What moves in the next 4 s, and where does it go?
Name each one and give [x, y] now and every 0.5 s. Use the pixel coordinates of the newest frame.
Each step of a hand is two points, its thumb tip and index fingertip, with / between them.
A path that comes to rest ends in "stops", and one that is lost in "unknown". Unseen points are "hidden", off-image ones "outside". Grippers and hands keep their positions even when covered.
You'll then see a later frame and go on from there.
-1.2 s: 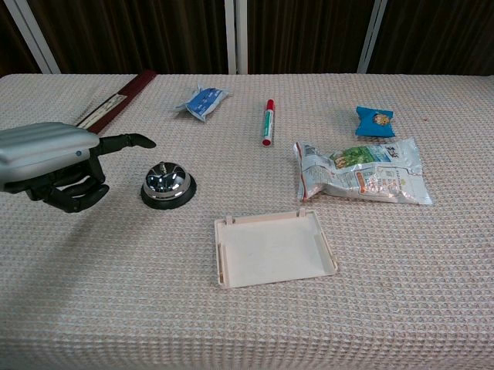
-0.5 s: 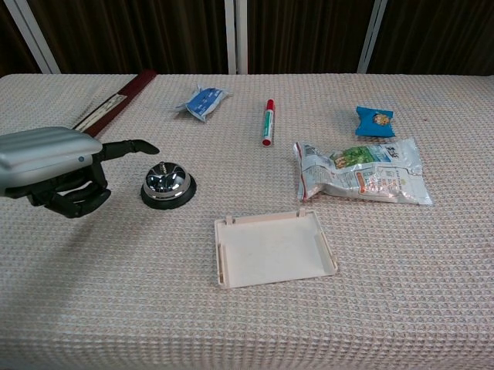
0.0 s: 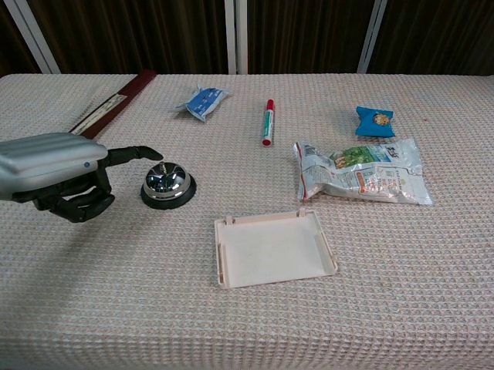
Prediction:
five-fingered robot hand: [113, 197]/[162, 158] [114, 196]/[162, 157] [115, 198]/[164, 159] [115, 200]/[164, 161] [115, 202]/[164, 162] [115, 204]/[165, 163] [108, 191]/[156, 149] [83, 146]/[127, 93] outside

